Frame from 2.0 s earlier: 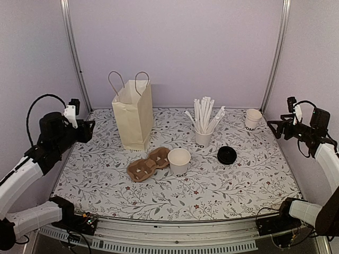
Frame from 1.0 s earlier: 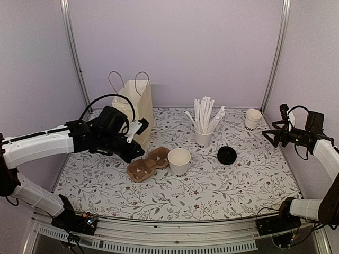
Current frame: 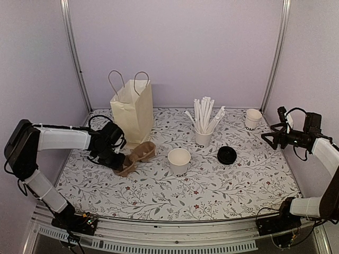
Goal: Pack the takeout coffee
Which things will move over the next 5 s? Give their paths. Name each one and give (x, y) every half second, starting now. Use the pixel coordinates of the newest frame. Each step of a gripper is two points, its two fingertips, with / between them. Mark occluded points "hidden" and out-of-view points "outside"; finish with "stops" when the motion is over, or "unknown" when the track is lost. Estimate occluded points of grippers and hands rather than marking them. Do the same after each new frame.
brown cardboard cup carrier: (135, 159) (127, 162) stops
black plastic cup lid: (227, 155) (227, 155) (227, 155) (227, 155) (227, 155) (227, 155) (227, 155) (227, 154) (228, 151) (231, 149) (234, 150)
robot's left gripper: (119, 166)/(119, 166) (99, 147)/(99, 147) (139, 131)/(147, 137) (160, 125)/(168, 132) (156, 128)/(165, 136) (157, 127)/(165, 135) (157, 127)/(165, 135) (157, 128)/(166, 136) (157, 128)/(166, 136) (164, 140)/(173, 148) (171, 148)/(179, 152)
robot's right gripper: (263, 135)/(272, 127) (262, 136)/(271, 128) (262, 137)/(268, 131) (233, 159)/(236, 149) (230, 164)/(232, 157) (227, 163)/(229, 157) (225, 164)/(226, 159) (223, 162)/(224, 158) (224, 161)/(224, 160) (231, 155)/(231, 154) (235, 160)/(235, 159)

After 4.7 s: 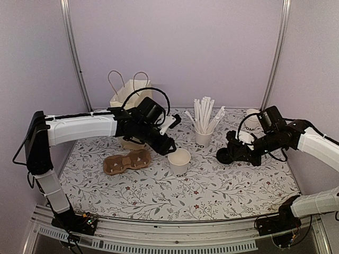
white paper coffee cup: (179, 162) (179, 162) (182, 171) (180, 176) (179, 179) stops
black plastic cup lid: (234, 149) (234, 150) (223, 147) (220, 135) (217, 123) (218, 111) (220, 111) (222, 111) (222, 111) (213, 114) (192, 127)
robot's left gripper: (166, 142)/(175, 150) (173, 155)/(176, 157) (178, 164)/(178, 164) (173, 165)/(180, 170) (174, 115)/(193, 129) (197, 109)/(214, 122) (210, 110)/(224, 122) (214, 110)/(226, 121) (215, 108)/(225, 116) (212, 111)/(221, 118) (178, 125)/(189, 135)
robot's right gripper: (234, 159)/(234, 158) (234, 161)/(234, 160) (225, 157)/(224, 156) (224, 152)/(223, 151) (225, 132)/(224, 131) (228, 120)/(226, 119) (230, 121)/(228, 119) (231, 121)/(229, 119) (231, 121)/(229, 119) (235, 122)/(225, 114) (242, 135)/(235, 125)

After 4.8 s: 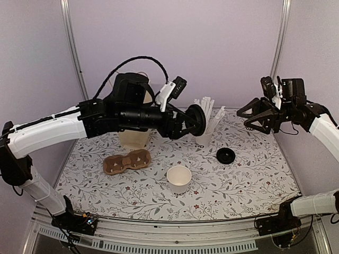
white paper coffee cup: (179, 179) (179, 179) (179, 179) (181, 179) (183, 179) (187, 179) (192, 178) stops
black plastic cup lid: (195, 120) (186, 140) (177, 160) (176, 169) (180, 171) (185, 172) (189, 173) (191, 170) (194, 171) (205, 171) (223, 171)
robot's left gripper: (187, 117)/(198, 125) (164, 140)/(174, 152) (164, 156)/(174, 169) (170, 161)/(179, 174) (174, 165)/(182, 178) (179, 165)/(187, 178) (183, 165)/(191, 179) (186, 161)/(194, 176) (188, 163)/(196, 178) (187, 161)/(197, 180) (185, 154)/(196, 174)
robot's right gripper: (246, 123)/(238, 114) (239, 152)/(235, 139) (239, 154)/(236, 139) (238, 154)/(236, 139) (238, 154)/(236, 138) (238, 155)/(236, 138) (238, 155)/(236, 139) (238, 155)/(236, 139) (238, 155)/(236, 139) (238, 155)/(236, 139) (237, 153)/(237, 138)

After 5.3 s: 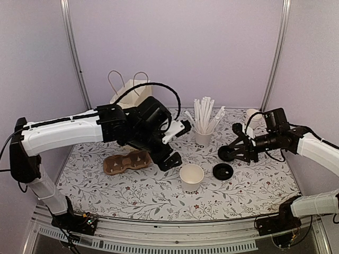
black plastic cup lid: (223, 171) (223, 171) (223, 171) (223, 171) (224, 169) (224, 168) (223, 165) (217, 148) (211, 132) (209, 124) (211, 125)
robot's left gripper: (166, 144)/(180, 163) (157, 147)/(171, 162) (156, 147)/(170, 161) (156, 144)/(170, 158) (156, 144)/(171, 157) (157, 144)/(171, 158) (158, 143)/(172, 156) (175, 127)/(191, 151) (174, 100)/(195, 130) (186, 106)/(206, 135) (197, 116)/(215, 146)
robot's right gripper: (229, 156)/(230, 147) (227, 182)/(226, 174) (228, 185)/(227, 179) (226, 183)/(225, 176) (226, 177)/(226, 171) (225, 176)/(225, 171) (224, 174)/(225, 173) (218, 142)/(218, 141) (217, 130)/(216, 129) (219, 129)/(218, 129) (222, 129)/(221, 128)

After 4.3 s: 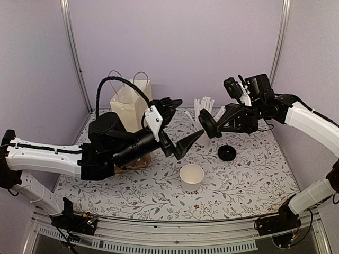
white paper coffee cup: (192, 178) (192, 178) (192, 178) (192, 178) (192, 178) (192, 178) (192, 178) (186, 180) (177, 183) stops
black plastic cup lid: (208, 124) (210, 124) (213, 125) (214, 124) (215, 122) (203, 117) (178, 122) (157, 131) (152, 144) (170, 159) (179, 173)
robot's left gripper: (182, 102)/(203, 131) (196, 114)/(213, 144) (203, 115)/(220, 143) (205, 113)/(221, 137) (206, 111)/(222, 134) (198, 109)/(213, 129) (161, 109)/(176, 121) (146, 122)/(160, 133) (144, 137)/(155, 148) (163, 153)/(174, 164) (175, 167)/(184, 180)
robot's right gripper: (218, 128)/(217, 128) (221, 129)/(220, 128) (223, 130)/(222, 129) (224, 130)/(223, 130) (225, 129)/(224, 128) (237, 119)/(230, 115) (218, 179)/(216, 165) (202, 187)/(200, 175) (187, 195)/(184, 183) (204, 190)/(200, 175) (208, 183)/(206, 170)

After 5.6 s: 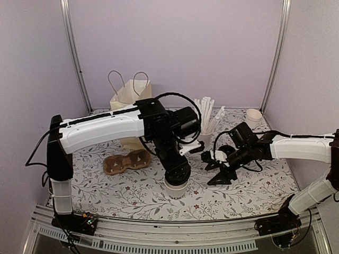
robot's left gripper: (173, 166)/(182, 180) (171, 167)/(180, 182) (171, 170)/(181, 184) (168, 169)/(177, 184) (169, 169)/(178, 184) (172, 169)/(181, 184) (170, 168)/(179, 183) (171, 169)/(180, 184) (171, 169)/(181, 186) (165, 154)/(179, 174) (156, 157)/(171, 162)
robot's right gripper: (209, 183)/(207, 169) (209, 184)/(207, 170) (209, 185)/(207, 171) (209, 185)/(207, 171) (209, 185)/(207, 171) (210, 186)/(207, 172) (210, 186)/(207, 172) (210, 186)/(207, 172) (210, 186)/(207, 172) (206, 176)/(205, 162) (196, 172)/(197, 165)

